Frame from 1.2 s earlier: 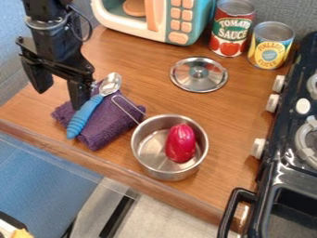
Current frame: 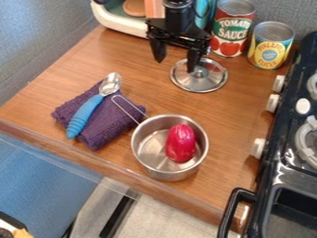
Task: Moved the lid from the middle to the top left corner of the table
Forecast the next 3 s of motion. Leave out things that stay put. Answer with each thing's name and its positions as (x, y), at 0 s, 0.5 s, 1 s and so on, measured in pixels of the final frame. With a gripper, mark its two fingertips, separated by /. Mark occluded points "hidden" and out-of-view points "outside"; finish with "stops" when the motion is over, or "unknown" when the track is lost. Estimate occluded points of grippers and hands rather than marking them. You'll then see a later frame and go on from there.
round silver lid: (199, 75) (199, 75) (199, 75) (201, 75) (173, 55) (124, 43) (96, 43)
black robot gripper: (159, 62)/(190, 72) (176, 66)/(207, 74) (188, 69)/(214, 76) (194, 71)/(208, 75) (167, 50)/(180, 53) (118, 37)/(131, 41) (90, 38)/(103, 43)

